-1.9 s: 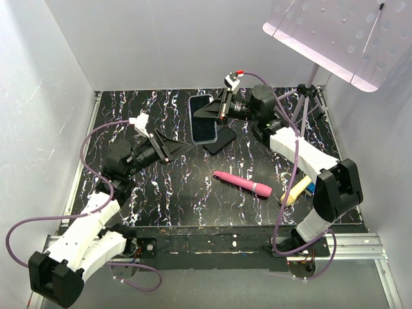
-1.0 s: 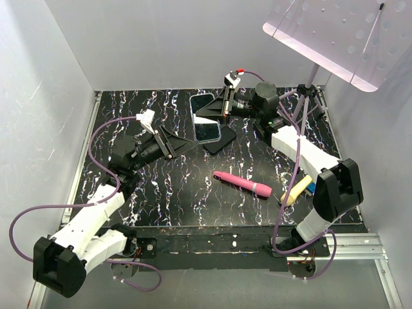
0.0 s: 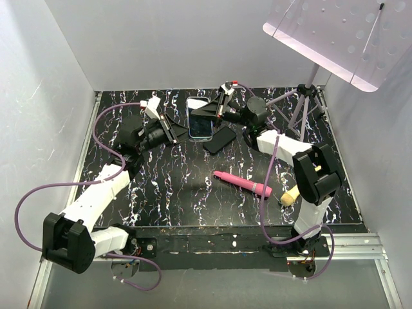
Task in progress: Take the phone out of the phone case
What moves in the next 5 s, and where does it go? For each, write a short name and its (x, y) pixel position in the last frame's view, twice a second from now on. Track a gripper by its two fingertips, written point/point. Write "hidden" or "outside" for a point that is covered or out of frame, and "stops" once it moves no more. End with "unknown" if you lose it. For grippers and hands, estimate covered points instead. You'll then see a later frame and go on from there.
teal-edged smartphone: (200, 119) (202, 122) (206, 116) (208, 114) (209, 113) (209, 113) (210, 113) (210, 113) (210, 114) (210, 114) (202, 111)
clear phone case: (200, 119) (202, 122) (206, 116) (208, 114) (209, 113) (209, 113) (210, 113) (210, 113) (210, 114) (210, 114) (202, 111)
robot's left gripper: (195, 132)/(196, 132) (186, 145)/(194, 141) (192, 137)/(191, 132) (202, 135)/(202, 129) (200, 134)/(200, 127) (200, 133)/(201, 126) (201, 133)/(203, 125) (202, 131)/(204, 122) (206, 126)/(207, 123) (207, 128)/(207, 127) (199, 122)/(199, 121)
robot's right gripper: (191, 112)/(191, 114) (191, 118)/(191, 119) (200, 107)/(200, 108) (200, 107)/(200, 109) (201, 108)/(201, 109) (202, 108)/(201, 109) (202, 107)/(202, 108) (202, 108)/(202, 109) (201, 109)/(201, 110) (200, 111)/(201, 112) (201, 122)/(203, 127)

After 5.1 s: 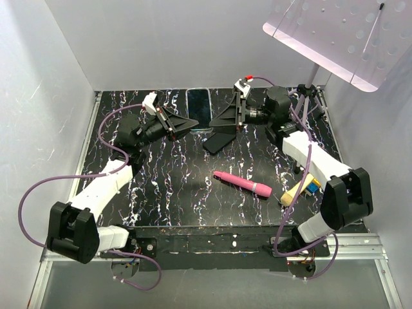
teal-edged smartphone: (199, 109) (196, 109) (193, 107) (193, 108) (191, 110) (176, 116) (155, 114) (151, 114) stops
clear phone case: (199, 110) (196, 110) (193, 110) (194, 104) (198, 100) (216, 120) (230, 140) (233, 140) (223, 153) (197, 182) (173, 208)
robot's left gripper: (197, 122)/(197, 121) (194, 120)/(194, 119) (193, 119)/(193, 118) (193, 120)/(193, 118) (194, 124)/(193, 123) (167, 128)/(168, 127) (153, 124)/(154, 123) (147, 120)/(148, 119) (142, 124)/(148, 120) (131, 128)/(142, 121) (131, 101)/(150, 98)
robot's right gripper: (209, 124)/(210, 129) (212, 129)/(212, 132) (206, 127)/(206, 130) (202, 124)/(202, 126) (202, 107)/(202, 107) (223, 142)/(223, 142) (236, 157)/(237, 157) (240, 160)/(240, 160) (236, 167)/(236, 167) (218, 201)/(218, 201) (191, 211)/(191, 211)

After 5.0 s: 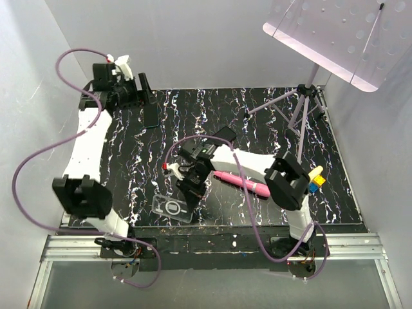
clear phone case: (173, 208) (178, 212) stops
smartphone in black case: (220, 140) (220, 140) (220, 140) (220, 140) (220, 140) (220, 140) (220, 140) (217, 143) (206, 153) stops
robot's left gripper: (138, 103)/(155, 100) (127, 119)/(145, 114) (132, 119)/(150, 115) (155, 128)/(173, 125) (201, 141)/(218, 147) (205, 139)/(220, 149) (210, 139)/(225, 150) (209, 143)/(220, 151) (193, 153)/(209, 164) stops
robot's right gripper: (190, 210)/(190, 210) (195, 210)/(195, 210) (194, 203)/(196, 197) (205, 181)/(211, 172) (238, 175)/(247, 169) (243, 178)/(252, 172) (243, 177)/(251, 172) (242, 176)/(251, 171) (240, 175)/(249, 170) stops

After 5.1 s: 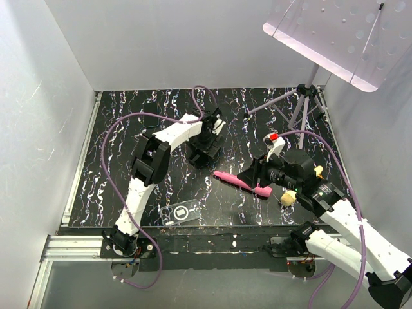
smartphone in black case: (204, 153) (205, 153) (199, 145) (191, 135) (205, 138) (216, 142) (218, 149) (214, 149) (212, 147) (212, 147) (227, 137)
robot's left gripper: (195, 152)/(210, 161) (199, 151)/(213, 159) (196, 151)/(209, 157) (184, 139)/(198, 133) (199, 147)/(209, 137) (213, 146)/(224, 141) (210, 150)/(224, 152) (208, 150)/(222, 153) (206, 147)/(221, 151) (206, 146)/(221, 149) (200, 142)/(205, 142)
robot's right gripper: (238, 175)/(247, 170) (237, 174)/(246, 170) (234, 173)/(249, 171) (215, 164)/(228, 162) (213, 152)/(225, 152) (227, 137)/(240, 139) (224, 132)/(230, 134) (220, 136)/(223, 138) (216, 135)/(220, 136) (216, 134)/(217, 135) (242, 120)/(243, 121)

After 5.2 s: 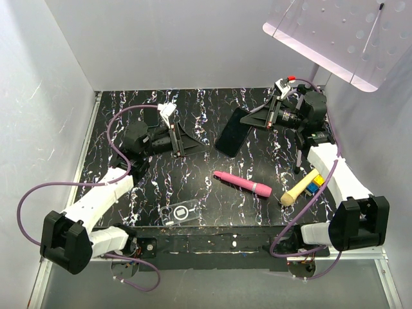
smartphone in black case: (234, 132) (233, 131) (232, 131) (232, 132) (231, 133) (225, 130) (225, 127) (226, 130) (227, 136) (228, 143) (227, 145)
robot's left gripper: (206, 148)/(209, 147) (212, 150)/(213, 149) (215, 148)/(215, 148) (216, 147)/(217, 147) (216, 150)/(216, 150) (216, 149)/(215, 149) (216, 150)/(216, 151) (212, 147)/(214, 148) (207, 149)/(209, 153) (211, 133)/(214, 133) (219, 132)/(220, 131)
robot's right gripper: (241, 119)/(241, 120) (240, 114)/(240, 115) (238, 118)/(238, 119) (238, 119)/(238, 119) (235, 119)/(235, 120) (224, 113)/(224, 114) (218, 108)/(217, 110) (213, 113)/(212, 114) (214, 115)/(214, 116) (216, 121)/(216, 122) (217, 125)/(217, 125)

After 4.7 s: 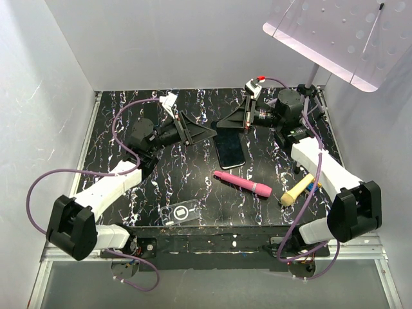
smartphone in black case: (229, 145) (226, 145) (216, 141) (212, 137) (209, 135) (206, 135) (203, 135) (203, 133) (203, 131) (203, 126) (202, 126)
robot's left gripper: (214, 132)/(216, 131) (222, 132)/(222, 131) (214, 131)/(214, 130) (205, 125)/(205, 124) (205, 123)/(205, 122) (205, 124)/(205, 123) (203, 121)/(202, 120) (205, 118)/(204, 116) (206, 116)/(205, 115) (202, 111)/(201, 109) (201, 111)/(201, 109)
robot's right gripper: (217, 124)/(217, 125) (215, 125)/(215, 125) (226, 127)/(231, 130) (221, 155)/(224, 155) (219, 155)/(220, 155) (215, 160)/(216, 159) (211, 160)/(211, 157) (208, 151)/(208, 151) (212, 160)/(218, 152) (205, 151)/(207, 149) (204, 150)/(205, 149)

